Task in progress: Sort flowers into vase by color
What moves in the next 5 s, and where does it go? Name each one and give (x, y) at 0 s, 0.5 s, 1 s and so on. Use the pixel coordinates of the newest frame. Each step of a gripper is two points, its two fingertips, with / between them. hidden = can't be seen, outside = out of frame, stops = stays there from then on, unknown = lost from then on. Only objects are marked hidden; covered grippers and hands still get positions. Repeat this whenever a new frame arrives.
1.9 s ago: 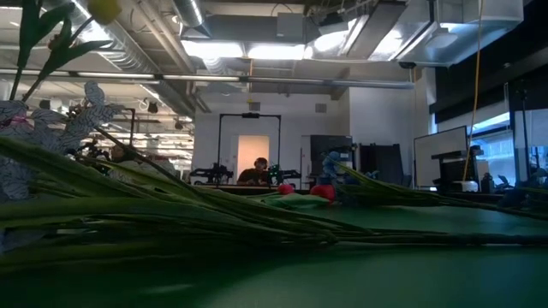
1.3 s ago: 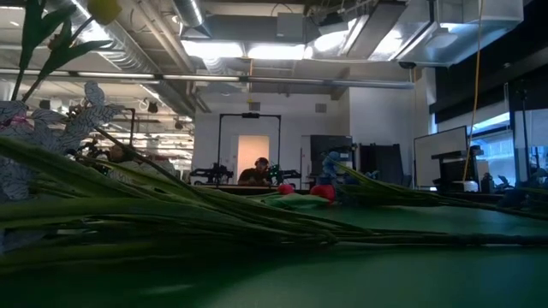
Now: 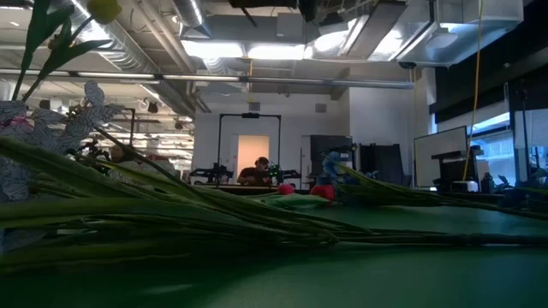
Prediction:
yellow tulip: (50, 73) (50, 73) (44, 72) (45, 73) (49, 74) (49, 74) (49, 74) (36, 65) (24, 62) (30, 67) (26, 64)
white flower bunch: (244, 4) hidden hidden hidden (56, 13) (35, 16) (25, 21) (26, 34) (15, 43) (12, 47) (16, 50)

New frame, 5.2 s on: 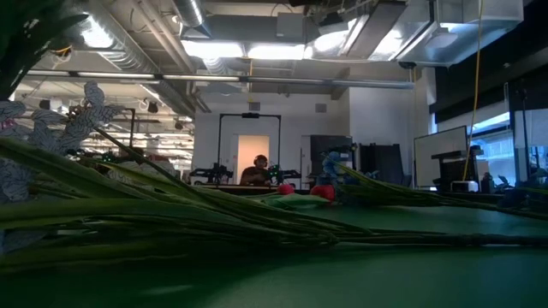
white flower bunch: (17, 51) (17, 51) (17, 51) (17, 51) (14, 52) (10, 56) stops
right gripper: outside outside (293, 5)/(301, 6) (293, 6)/(301, 7) (295, 9)/(302, 10) (296, 15)/(304, 17) (289, 10)/(305, 19) (285, 10)/(307, 23) (293, 21)/(313, 32) stops

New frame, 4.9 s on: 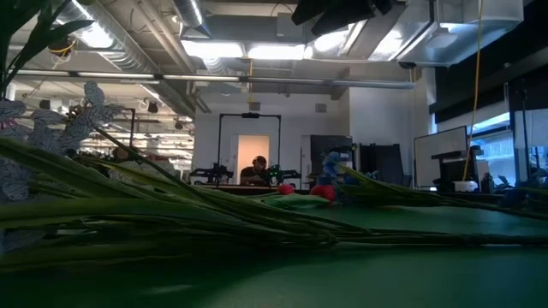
pink ribbed glass vase: (4, 161) (17, 161) (31, 161) (57, 161) (134, 162) (152, 163) stops
yellow tulip: (24, 62) (41, 68) (59, 73) (87, 79) (158, 87) (173, 89) stops
white flower bunch: (7, 60) (19, 61) (31, 63) (55, 65) (124, 71) (140, 73) stops
white flower bunch: (158, 204) (158, 204) (158, 204) (158, 204) (158, 204) (158, 204) (152, 205) (141, 167) (255, 73) (340, 15) (350, 13)
left gripper: outside outside outside (30, 167)/(20, 167) (116, 167)/(101, 167) (93, 150)/(79, 147) (115, 58)/(104, 58) outside outside (152, 26)/(144, 24) outside
right gripper: (295, 23)/(314, 34) (293, 26)/(312, 37) (292, 29)/(311, 40) (287, 34)/(304, 45) (267, 47)/(279, 62) (268, 142)/(281, 142) (257, 218)/(281, 240) (261, 190)/(274, 195) (295, 74)/(309, 81) (321, 3)/(338, 10) (321, 2)/(340, 6)

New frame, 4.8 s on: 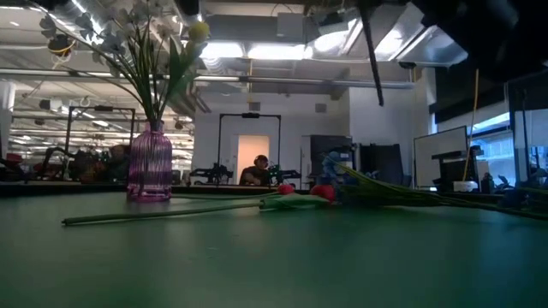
white flower bunch: (365, 13) (329, 13) (307, 13) (258, 11) (210, 10) (180, 10) (176, 14) (171, 17) (168, 33) (164, 46) (162, 53)
left gripper: outside (84, 21)/(73, 21) (111, 10)/(101, 10) outside outside outside outside outside outside (170, 59)/(110, 47) (167, 78)/(122, 67)
right gripper: (330, 2)/(351, 7) (308, 2)/(324, 5) (295, 0)/(308, 4) outside outside outside outside outside outside outside (275, 50)/(276, 62)

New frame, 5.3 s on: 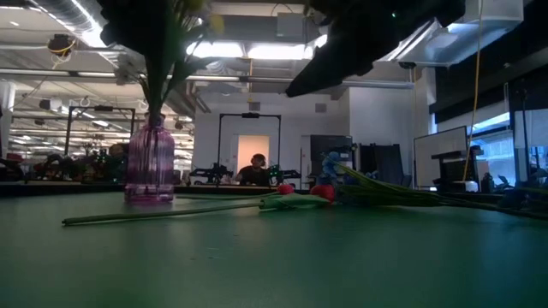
blue flower bunch: (390, 189) (390, 189) (390, 189) (390, 189) (390, 189) (384, 156) hidden hidden hidden hidden hidden
left gripper: (167, 73)/(152, 68) (158, 63)/(146, 63) (140, 43)/(134, 58) outside outside outside outside outside outside outside outside
right gripper: (286, 91)/(289, 96) (291, 83)/(294, 88) (311, 95)/(315, 99) (365, 129)/(372, 132) (378, 187)/(391, 188) (376, 175)/(388, 176) outside outside outside outside outside

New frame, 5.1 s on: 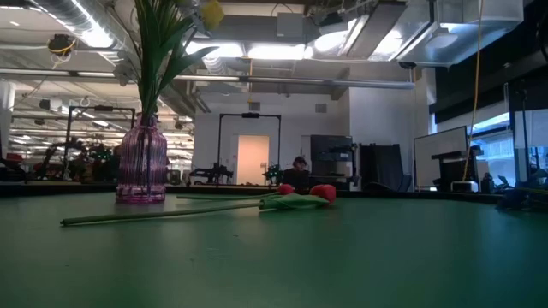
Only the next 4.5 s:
blue flower bunch: (531, 197) (531, 197) (531, 197) (531, 197) (531, 197) (518, 196) (486, 193) (471, 195) (457, 194) (466, 82)
right gripper: outside outside outside outside outside (515, 195)/(526, 195) (474, 179)/(483, 179) (482, 177)/(501, 182) (471, 196)/(490, 200) outside

